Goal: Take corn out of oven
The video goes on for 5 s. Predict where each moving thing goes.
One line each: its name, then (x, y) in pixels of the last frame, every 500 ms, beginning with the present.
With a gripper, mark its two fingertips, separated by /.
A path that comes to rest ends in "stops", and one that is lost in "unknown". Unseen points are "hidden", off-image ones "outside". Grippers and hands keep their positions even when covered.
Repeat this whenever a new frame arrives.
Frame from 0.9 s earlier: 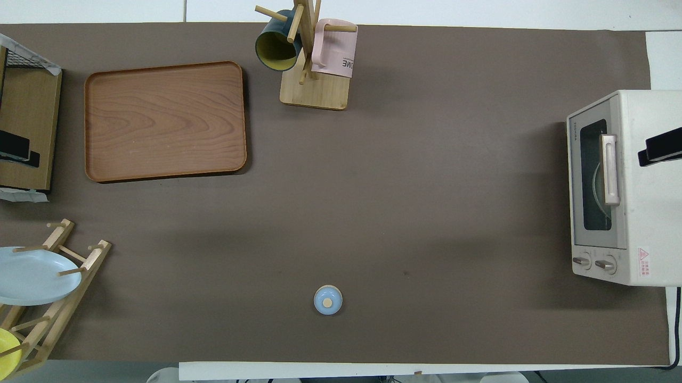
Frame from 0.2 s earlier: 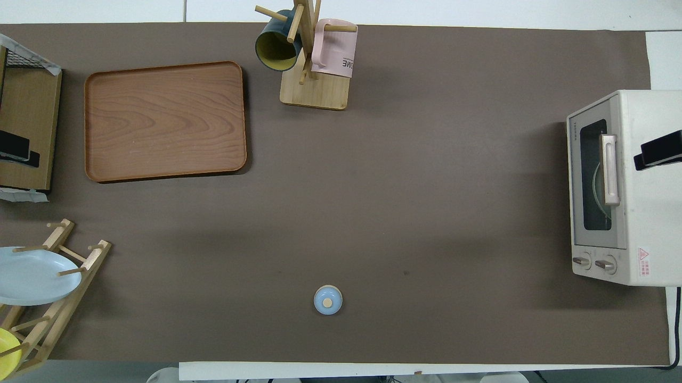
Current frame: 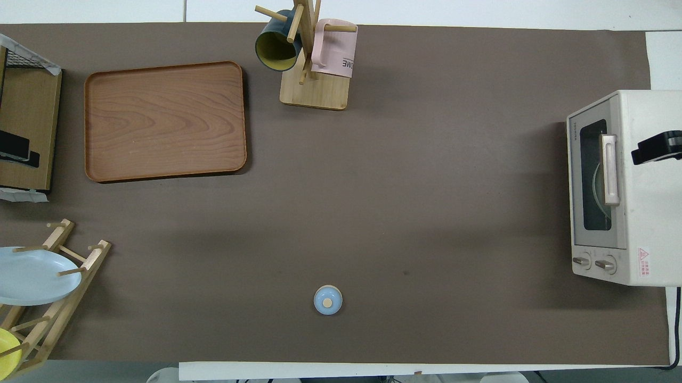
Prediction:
toaster oven door with glass window: (596, 172) (596, 172) (595, 172) (587, 173) (557, 178) (540, 181) stops
pale green plate: (624, 188) (624, 188) (624, 188) hidden hidden (595, 191) (593, 191) hidden hidden (441, 192) (323, 209)
yellow corn cob: hidden hidden hidden hidden hidden (598, 196) (595, 196) hidden hidden (448, 190) (323, 210)
robot's right gripper: (668, 149)/(632, 154) (617, 155)/(616, 155) (608, 160)/(607, 160) (587, 160)/(587, 160) (518, 159)/(518, 159) (492, 149)/(492, 149) (550, 162)/(525, 163) (558, 174)/(532, 174) (531, 175)/(529, 175) (394, 182)/(392, 182) (280, 199)/(277, 198)

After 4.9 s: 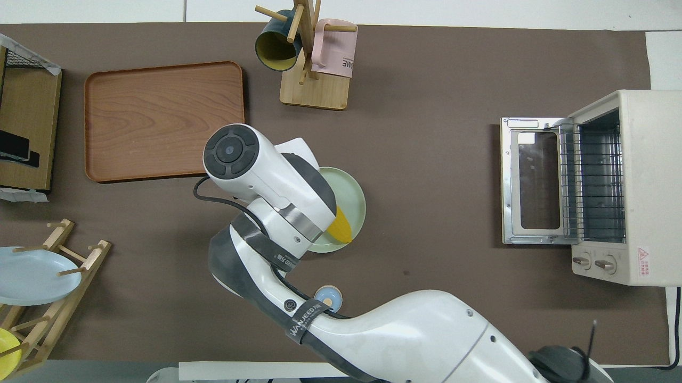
toaster oven door with glass window: (538, 181) (538, 181) (538, 181) (538, 181) (538, 181) (556, 177) (592, 173) stops
yellow corn cob: (325, 211) (311, 207) (311, 207) (311, 207) (311, 207) (311, 207) (251, 178) (160, 140) (155, 124) (155, 112) (155, 112)
robot's left gripper: (30, 160)/outside (30, 160)/outside (76, 165)/(21, 170) (241, 169)/(198, 181) (292, 172)/(255, 186) (317, 188)/(293, 199) (263, 158)/(241, 167) (165, 124)/(141, 127) (153, 96)/(126, 97) (101, 98)/(51, 102) (30, 153)/outside
robot's right gripper: (281, 200)/(280, 200) (288, 177)/(265, 169) (427, 154)/(403, 151) (483, 174)/(483, 174) (498, 172)/(497, 172) (540, 162)/(539, 162) (619, 172)/(609, 173) outside/(623, 166) outside/(627, 163) outside/(630, 162) outside/(633, 162)

